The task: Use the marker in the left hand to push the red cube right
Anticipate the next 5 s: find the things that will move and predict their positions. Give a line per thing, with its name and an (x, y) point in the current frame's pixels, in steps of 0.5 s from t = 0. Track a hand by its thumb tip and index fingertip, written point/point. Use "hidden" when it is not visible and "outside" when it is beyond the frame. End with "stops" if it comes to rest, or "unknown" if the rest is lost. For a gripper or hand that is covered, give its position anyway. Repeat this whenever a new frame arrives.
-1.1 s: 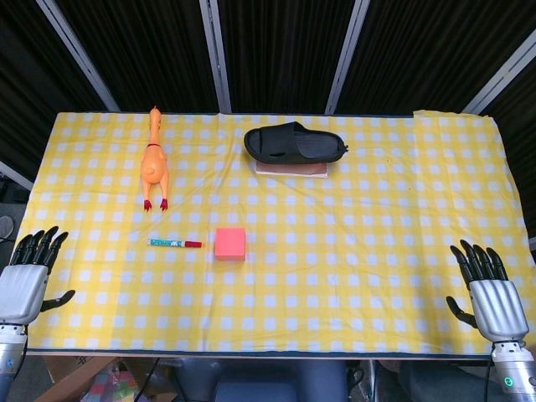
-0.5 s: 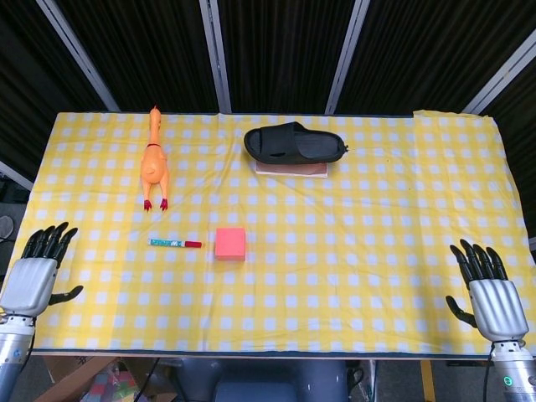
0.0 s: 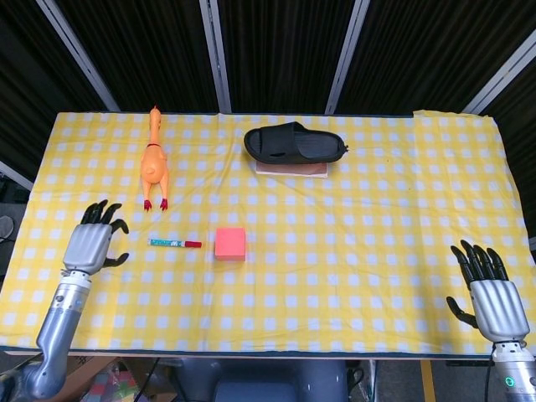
teal marker with red cap: (175, 244) (175, 244) (175, 244) (175, 243) (173, 240) (191, 243) (215, 245) (224, 245) (226, 243) (247, 248) (266, 253)
red cube: (230, 244) (230, 244) (230, 244) (230, 244) (230, 244) (240, 245) (256, 247) (265, 249) (268, 249) (287, 255) (307, 260)
left robot hand: (127, 255)/(127, 232) (149, 250)/(149, 233) (162, 250)/(162, 235) (164, 247)/(164, 239) (162, 245)/(162, 237) (180, 247)/(180, 239) (204, 249)/(205, 240) (211, 247)/(212, 240) (214, 246)/(215, 238) (235, 251)/(236, 243) (255, 255)/(256, 247)

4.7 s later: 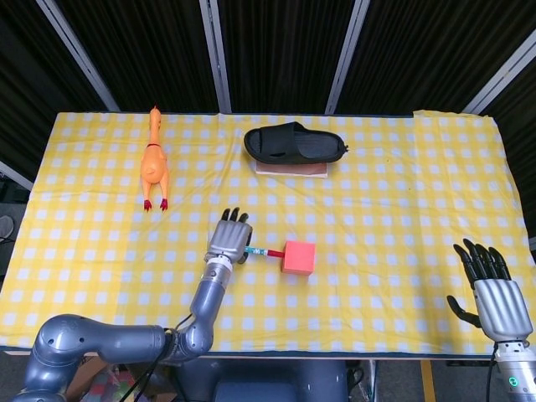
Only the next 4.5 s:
teal marker with red cap: (258, 251) (272, 254) (270, 253) (285, 256) (276, 250) (248, 243) (194, 240) (172, 244) stops
red cube: (298, 258) (312, 262) (312, 262) (325, 265) (330, 267) stops
left robot hand: (246, 254)/(248, 245) (260, 256)/(262, 248) (258, 255)/(260, 247) (273, 258)/(275, 250) (265, 252)/(266, 244) (236, 245)/(237, 238) (181, 243)/(182, 236) (158, 251)/(160, 231) (139, 261)/(138, 220) (106, 274)/(100, 215)

